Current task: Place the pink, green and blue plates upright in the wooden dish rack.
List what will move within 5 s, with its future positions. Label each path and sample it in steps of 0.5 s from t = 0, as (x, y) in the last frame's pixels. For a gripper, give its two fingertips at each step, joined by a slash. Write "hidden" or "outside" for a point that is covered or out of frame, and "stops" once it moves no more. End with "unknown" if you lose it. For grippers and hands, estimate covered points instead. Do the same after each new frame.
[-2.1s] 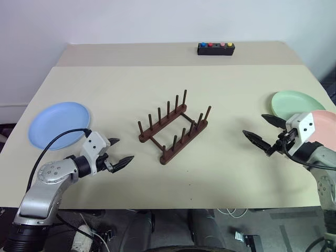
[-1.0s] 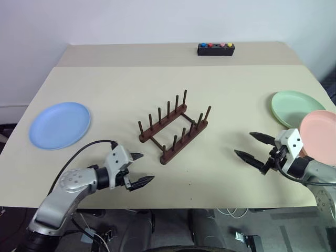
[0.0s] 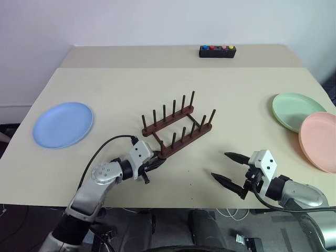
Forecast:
wooden dish rack: (178, 127) (211, 132) (214, 131) (214, 130) (214, 130) (214, 128) (214, 119) (214, 115) stops
pink plate: (326, 141) (326, 141) (326, 141) (326, 141) (326, 141) (326, 141) (326, 141) (326, 141) (326, 141) (326, 141) (327, 133)
left gripper: (162, 152)/(166, 160) (181, 147)/(183, 156) (179, 142)/(181, 155) (175, 139)/(177, 154) (175, 149)/(176, 157) (184, 152)/(185, 155) (184, 138)/(186, 140) (183, 136)/(185, 138) (185, 144)/(186, 146) (197, 158)/(198, 161) (196, 157)/(197, 160)
right gripper: (224, 153)/(211, 173) (230, 157)/(216, 176) (235, 156)/(222, 172) (240, 156)/(229, 168) (241, 156)/(237, 160) (240, 150)/(239, 152) (237, 140)/(235, 143) (239, 137)/(237, 139) (257, 143)/(251, 147) (312, 141)/(291, 152) (305, 141)/(299, 146)

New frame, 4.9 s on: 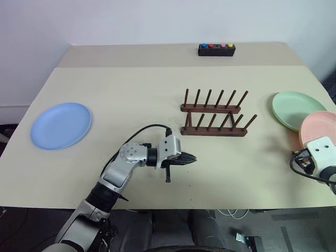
pink plate: (327, 141) (327, 103) (295, 52) (261, 51) (259, 69) (256, 82) (253, 99) stops
green plate: (299, 112) (299, 112) (299, 112) (299, 112) (299, 112) (299, 112) (299, 112) (299, 112) (299, 112) (311, 109) (334, 22)
left gripper: (196, 157)/(197, 160) (196, 157)/(197, 160) (195, 154)/(196, 156) (191, 148)/(192, 151) stops
right gripper: (304, 146)/(298, 152) (308, 120)/(301, 124) (286, 79)/(274, 83) (268, 64)/(260, 66) (268, 77)/(261, 78) (267, 80)/(258, 83) (272, 79)/(259, 85) (320, 92)/(299, 98) (294, 124)/(281, 132) (295, 125)/(290, 129) (327, 46)/(321, 50)

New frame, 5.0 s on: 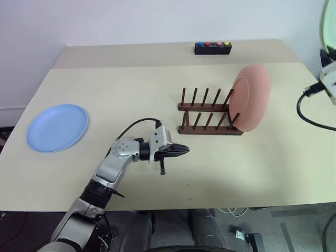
green plate: (334, 22) (239, 36) (218, 62) (221, 73) (226, 76) (224, 88) (224, 95) (224, 98) stops
left gripper: (189, 148)/(190, 151) (187, 149)/(188, 152) (187, 149)/(188, 151) (187, 149)/(188, 151) (186, 149)/(187, 151) (185, 148)/(186, 151) (185, 148)/(186, 150) (186, 148)/(187, 150) (138, 116)/(148, 123) (31, 97)/(51, 96) (30, 124)/(34, 125)
right gripper: (327, 46)/(321, 50) (243, 64)/(233, 70) (223, 82)/(215, 85) (225, 88)/(217, 90) (229, 88)/(222, 90) (233, 87)/(217, 96) (237, 78)/(215, 94) (243, 57)/(217, 82) (225, 46)/(201, 81) (192, 68)/(176, 102) (190, 73)/(175, 106)

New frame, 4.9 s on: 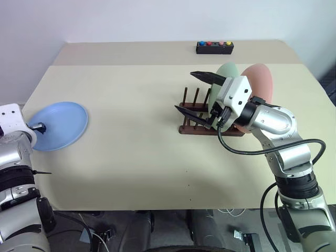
blue plate: (58, 126) (82, 108) (118, 81) (160, 43) (185, 41) (191, 43) (187, 38) (181, 29) (182, 52) (189, 66) (193, 76)
left gripper: (25, 128)/(29, 129) (50, 108)/(53, 108) (86, 79)/(88, 78) (118, 32)/(123, 30) (143, 25)/(147, 24) (129, 23)/(150, 15) (112, 47)/(137, 43) (126, 96)/(145, 106) (142, 120)/(158, 136) (148, 123)/(162, 140) (148, 123)/(163, 140)
right gripper: (190, 73)/(174, 106) (191, 75)/(175, 107) (191, 77)/(177, 109) (187, 70)/(177, 102) (182, 80)/(180, 93) (182, 83)/(184, 90) (181, 75)/(179, 81) (179, 62)/(171, 67) (184, 70)/(175, 75) (191, 74)/(184, 76) (195, 80)/(188, 81)

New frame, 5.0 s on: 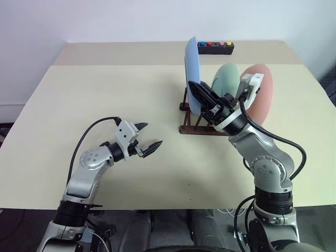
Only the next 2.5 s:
blue plate: (193, 76) (196, 97) stops
right gripper: (195, 80)/(188, 81) (203, 78)/(183, 86) (207, 67)/(186, 81) (283, 65)/(255, 82) (293, 110)/(269, 125) (276, 144)/(257, 154)

